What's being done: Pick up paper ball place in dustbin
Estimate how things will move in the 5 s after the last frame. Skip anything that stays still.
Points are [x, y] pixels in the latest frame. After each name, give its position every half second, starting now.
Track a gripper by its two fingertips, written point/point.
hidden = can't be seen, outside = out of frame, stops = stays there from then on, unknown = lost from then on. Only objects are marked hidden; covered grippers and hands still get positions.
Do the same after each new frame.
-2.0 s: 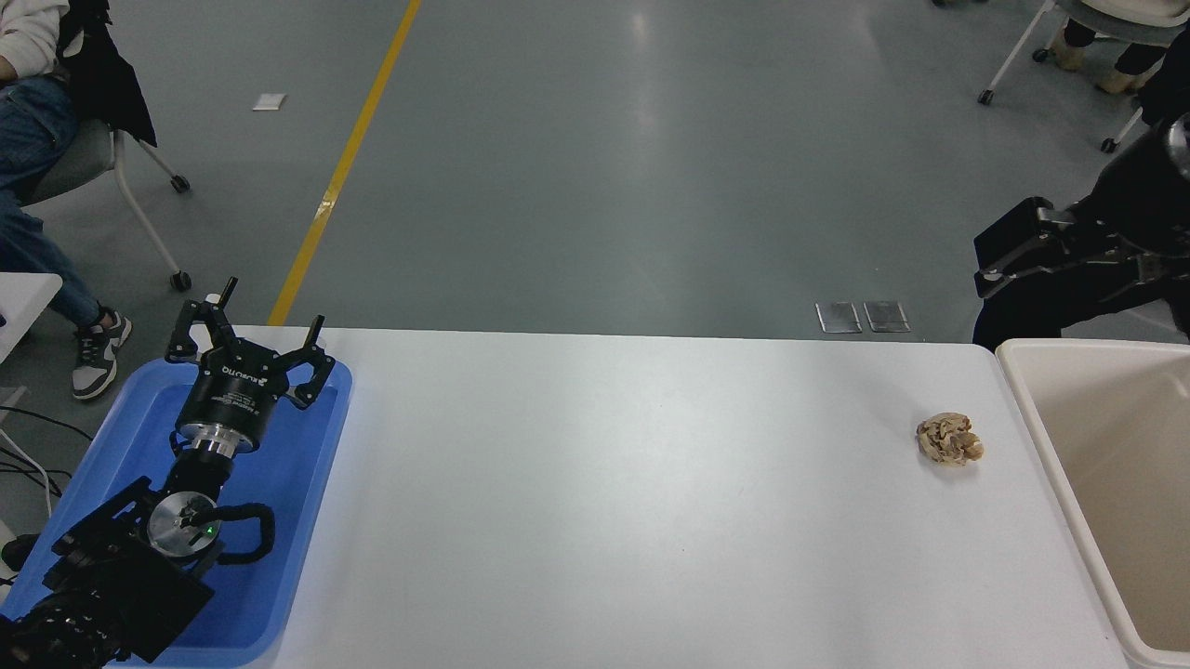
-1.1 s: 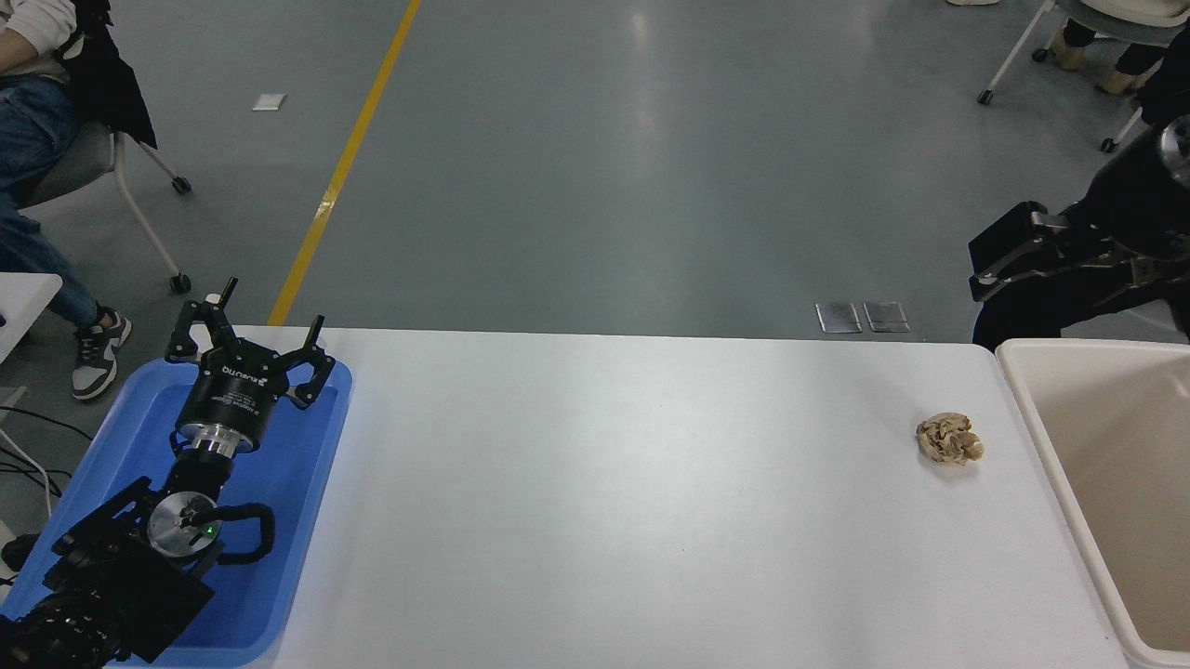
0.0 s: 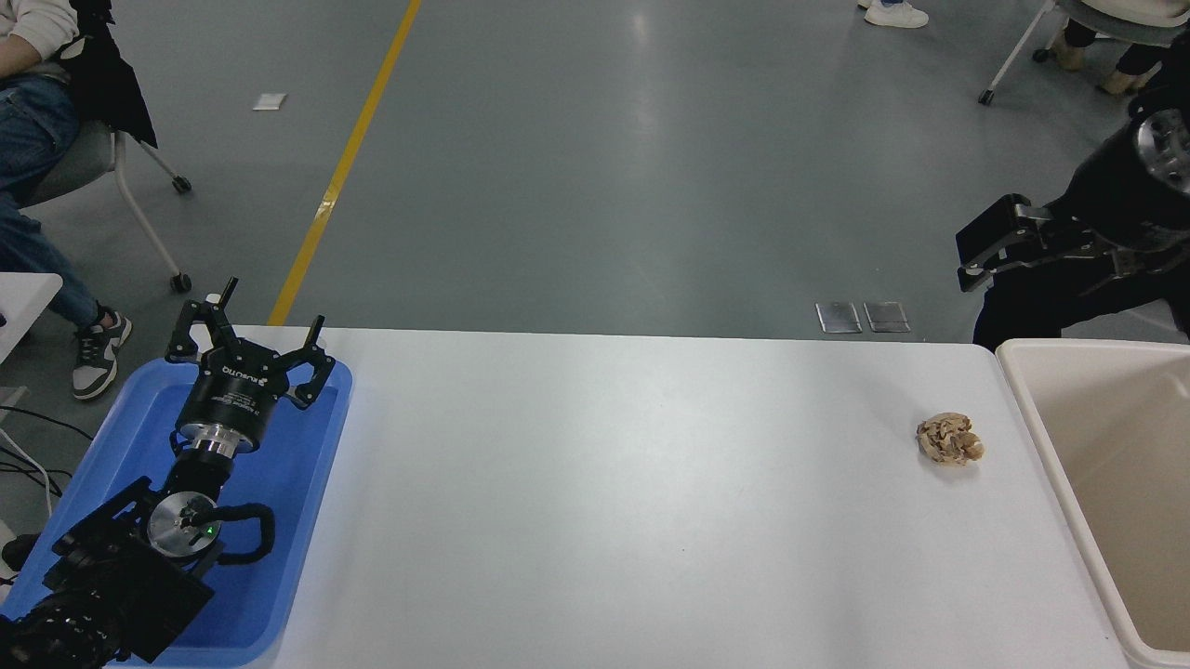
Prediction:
robot's right gripper: [970, 282]/[1075, 285] [973, 263]/[1080, 267] [970, 272]/[1075, 277] [998, 312]/[1097, 323] [992, 290]/[1078, 308] [966, 326]/[1043, 346] [935, 369]/[1008, 390] [919, 394]/[989, 415] [925, 413]/[996, 433] [929, 419]/[985, 434] [956, 429]/[956, 429]

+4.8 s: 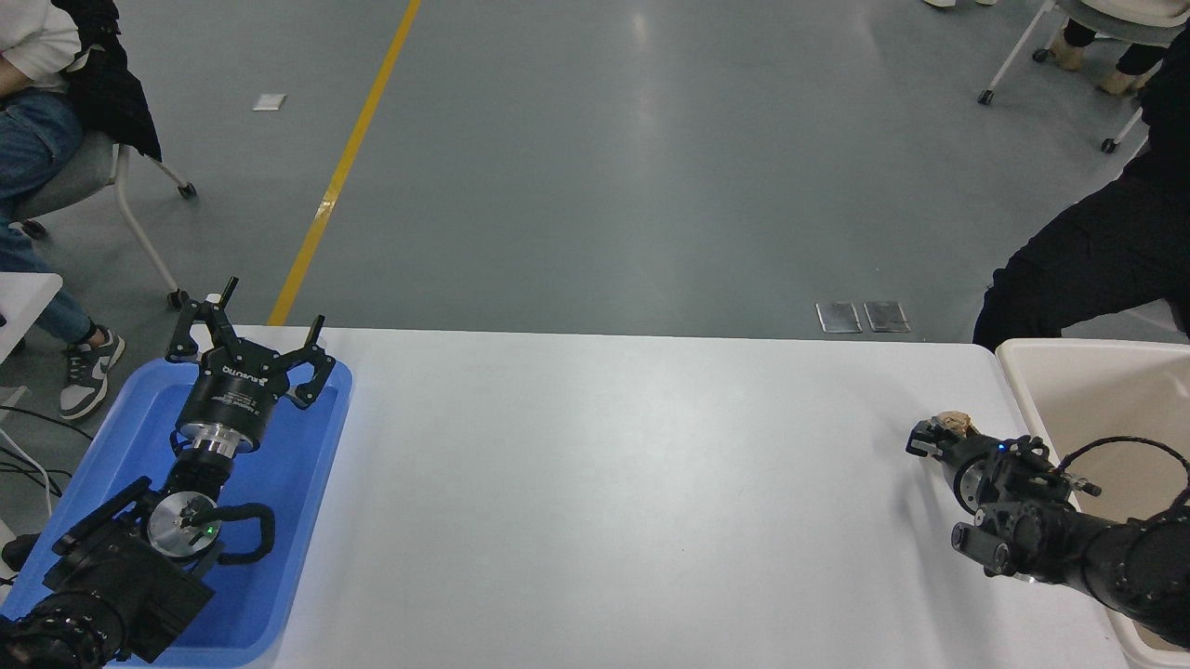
crumpled brown paper ball: [950, 437] [963, 420] [984, 388] [1043, 299] [1085, 248] [1114, 248] [1149, 262] hidden hidden [1145, 461] hidden
robot's right gripper: [950, 425]/[961, 428] [955, 429]/[955, 429] [992, 383]/[992, 383] [1051, 283]/[1051, 283] [1097, 223]/[1097, 223] [1109, 225]/[1109, 225] outside outside outside [1176, 410]/outside [1137, 331]/outside

